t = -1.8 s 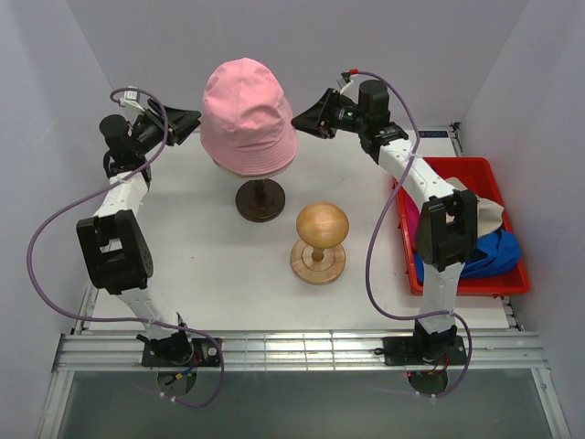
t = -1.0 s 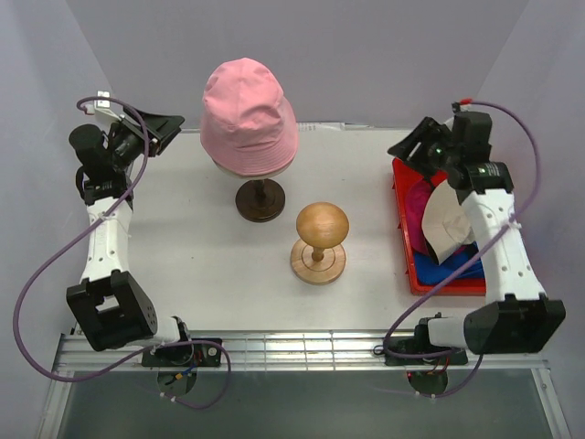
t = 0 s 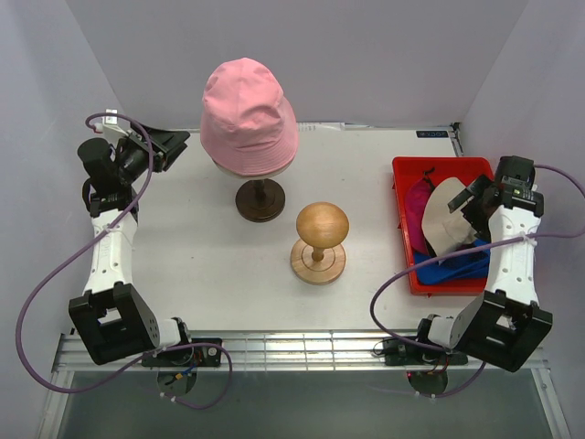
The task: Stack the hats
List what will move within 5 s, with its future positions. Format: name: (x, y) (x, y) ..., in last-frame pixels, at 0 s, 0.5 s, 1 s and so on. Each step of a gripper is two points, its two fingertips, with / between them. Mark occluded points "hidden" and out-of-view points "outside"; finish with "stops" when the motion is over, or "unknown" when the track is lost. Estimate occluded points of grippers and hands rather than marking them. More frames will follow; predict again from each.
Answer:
cream bucket hat: (459, 219) (459, 219) (457, 218) (453, 215) (421, 148) (390, 100) (381, 120) (383, 133) (384, 139) (382, 138) (379, 140)
left gripper: (190, 134)/(187, 145) (191, 134)/(188, 145) (191, 134)/(188, 145) (191, 134)/(188, 145) (188, 119)/(186, 134) (213, 106)/(210, 118) (267, 118)/(268, 129) (328, 137)/(328, 148) (332, 141)/(335, 158) (327, 148)/(332, 168) (322, 144)/(334, 164)
right gripper: (449, 206)/(464, 218) (450, 204)/(468, 221) (452, 205)/(468, 225) (456, 207)/(460, 215) (428, 129)/(432, 132) (399, 80)/(401, 84) (390, 98)/(392, 101) (387, 111)/(389, 114) stops

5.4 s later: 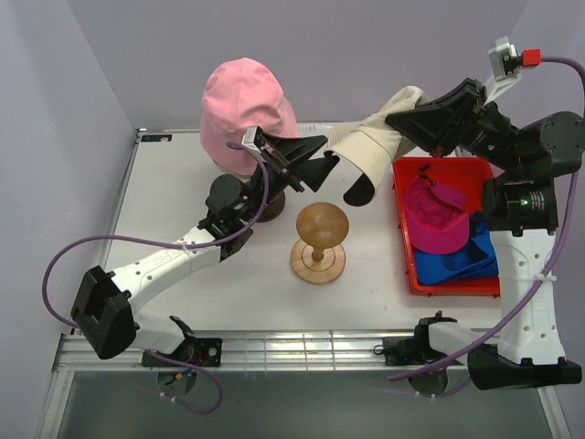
cream bucket hat: (378, 143) (372, 138) (355, 107) (319, 83) (285, 82) (256, 87) (242, 90) (239, 93) stops
left gripper: (327, 138)/(339, 159) (334, 120)/(337, 127) (321, 79)/(322, 83) (291, 50)/(292, 54) (254, 51)/(255, 54) (217, 59)/(218, 62) (199, 71)/(199, 75) (197, 85)/(197, 89) (196, 91)/(196, 94) (193, 91)/(193, 95) (192, 95)/(190, 103)
right gripper: (385, 119)/(387, 123) (386, 123)/(387, 127) (366, 96)/(367, 99) (329, 71)/(330, 75) (293, 74)/(294, 78) (262, 84)/(263, 88) (253, 94)/(255, 98) (254, 102)/(256, 107) (276, 103)/(279, 110) (289, 106)/(295, 116) (290, 110)/(297, 122)

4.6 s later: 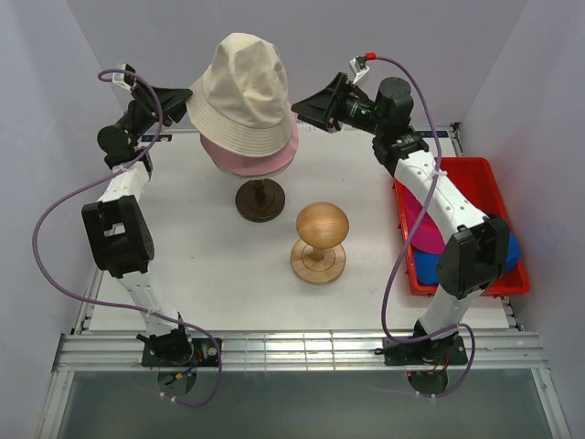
cream bucket hat: (240, 95) (242, 96) (243, 97) (244, 99) (245, 100) (245, 102) (246, 103) (247, 105) stops
left gripper: (192, 91)/(192, 95) (192, 96)/(190, 105) (194, 101)/(192, 111) (197, 107)/(196, 114) (199, 113)/(199, 119) (201, 119)/(200, 124) (201, 122)/(201, 125) stops

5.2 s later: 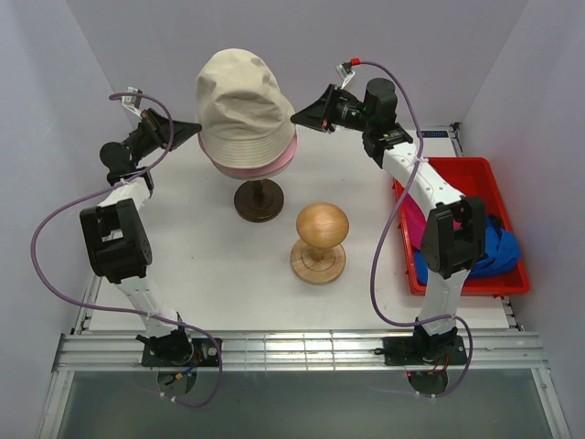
right gripper: (291, 117)/(292, 121) (295, 117)/(296, 120) (293, 118)/(294, 122) (292, 120)/(294, 124) (293, 122)/(295, 126) (293, 129)/(297, 135) (292, 136)/(299, 144) (280, 147)/(288, 155) (268, 158)/(278, 166) (264, 167)/(270, 174) (266, 170)/(271, 176)

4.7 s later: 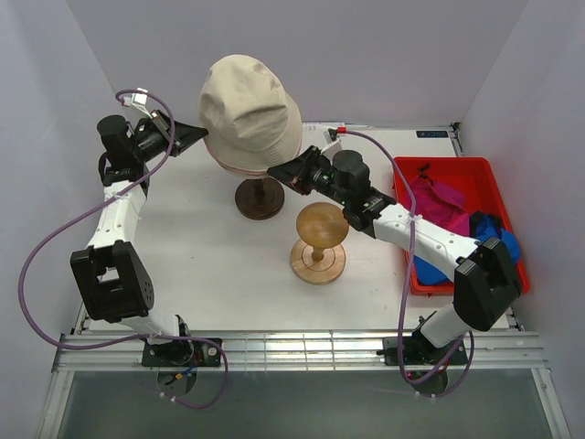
left gripper: (207, 130)/(207, 134) (208, 129)/(208, 132) (208, 127)/(208, 130) (207, 120)/(207, 122) (205, 115)/(205, 119) (205, 114)/(205, 118) (205, 114)/(205, 118) (205, 114)/(205, 118) (206, 114)/(206, 118) (205, 114)/(205, 117) (202, 107)/(202, 111)
right gripper: (267, 170)/(270, 175) (265, 170)/(273, 177) (293, 144)/(301, 152) (303, 115)/(309, 123) (297, 97)/(302, 106) (290, 93)/(294, 101) (287, 95)/(290, 101) (285, 100)/(287, 104) stops

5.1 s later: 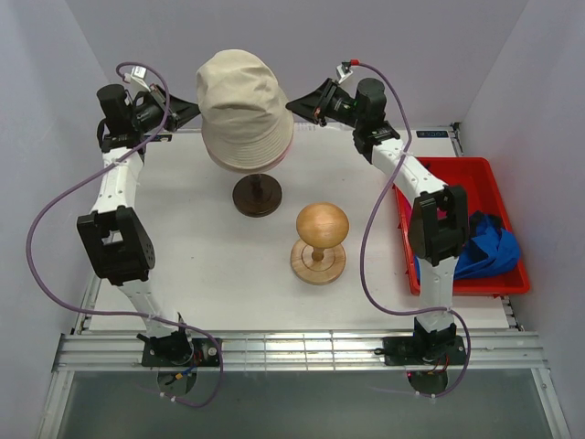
red plastic bin: (455, 227) (455, 227) (455, 227) (455, 227) (455, 227) (455, 227) (455, 227) (454, 226) (443, 224) (436, 224) (435, 224)
magenta cap: (437, 213) (437, 213) (437, 213) (437, 213) (437, 213) (437, 213) (437, 213) (435, 212) (421, 206) (415, 200) (416, 200)
blue cap: (468, 252) (468, 252) (468, 252) (468, 252) (468, 252) (468, 252) (468, 252) (466, 252) (454, 251) (446, 248) (446, 249)
left gripper: (202, 106)/(202, 111) (199, 101)/(198, 110) (188, 89)/(183, 100) (177, 94)/(171, 102) (203, 151)/(198, 156) (226, 184)/(221, 191) (253, 196)/(249, 200) (262, 194)/(258, 199) (266, 196)/(262, 200) (271, 198)/(266, 203) (275, 200)/(271, 205)
right gripper: (285, 104)/(287, 108) (285, 109)/(287, 112) (287, 112)/(293, 122) (344, 134)/(362, 145) (417, 201)/(436, 209) (450, 206)/(468, 219) (464, 200)/(475, 220) (452, 210)/(467, 228) (451, 215)/(456, 232) (444, 205)/(447, 212) (438, 209)/(442, 230)

